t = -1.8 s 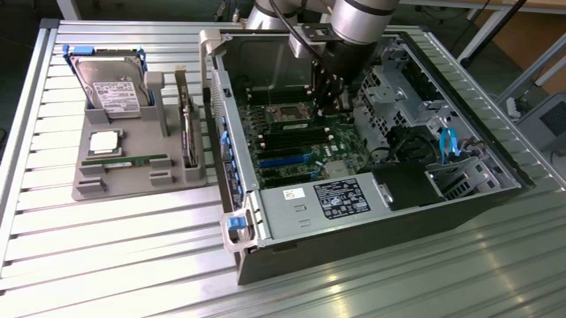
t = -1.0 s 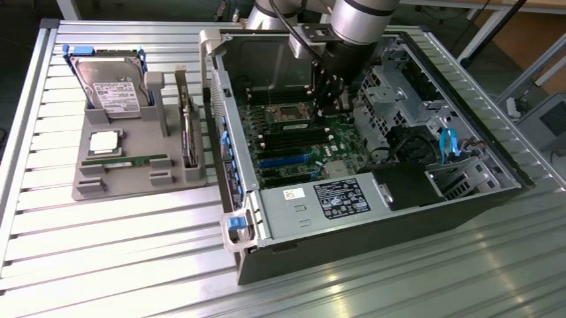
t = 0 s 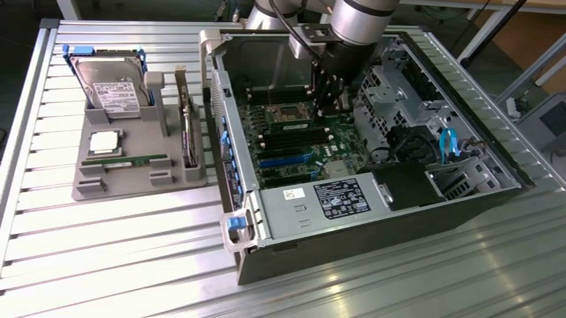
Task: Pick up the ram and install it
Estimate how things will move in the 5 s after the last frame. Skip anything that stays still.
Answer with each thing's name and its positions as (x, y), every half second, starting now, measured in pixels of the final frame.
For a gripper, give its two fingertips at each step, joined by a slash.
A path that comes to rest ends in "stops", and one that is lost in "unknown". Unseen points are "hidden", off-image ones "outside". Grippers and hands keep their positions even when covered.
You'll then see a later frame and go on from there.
green RAM stick: (302, 125) (299, 133) (298, 135) stops
gripper: (316, 119)/(316, 120) (314, 125)/(314, 125) (312, 130)/(312, 130) stops

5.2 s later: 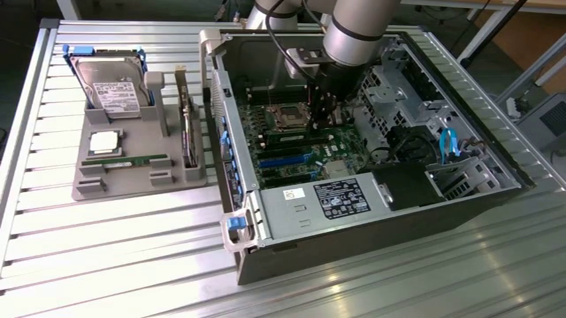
gripper: (312, 131)/(312, 132) (312, 131)/(312, 132) (312, 131)/(312, 132) (312, 131)/(312, 132) (312, 131)/(312, 131) (312, 131)/(312, 132) (311, 132)/(311, 132) (311, 134)/(311, 134) (310, 131)/(312, 137) (313, 122)/(316, 128) (319, 109)/(322, 115)

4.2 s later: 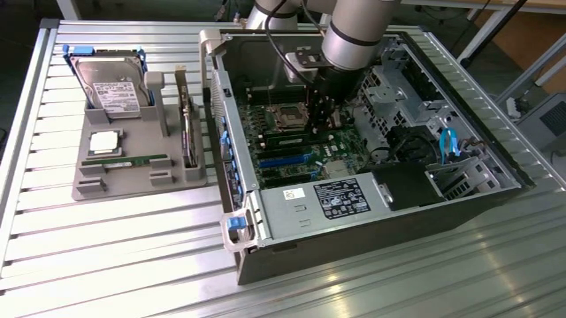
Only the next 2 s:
gripper: (310, 130)/(312, 135) (316, 116)/(318, 122) (321, 103)/(324, 109) (325, 94)/(328, 100) (325, 94)/(328, 100)

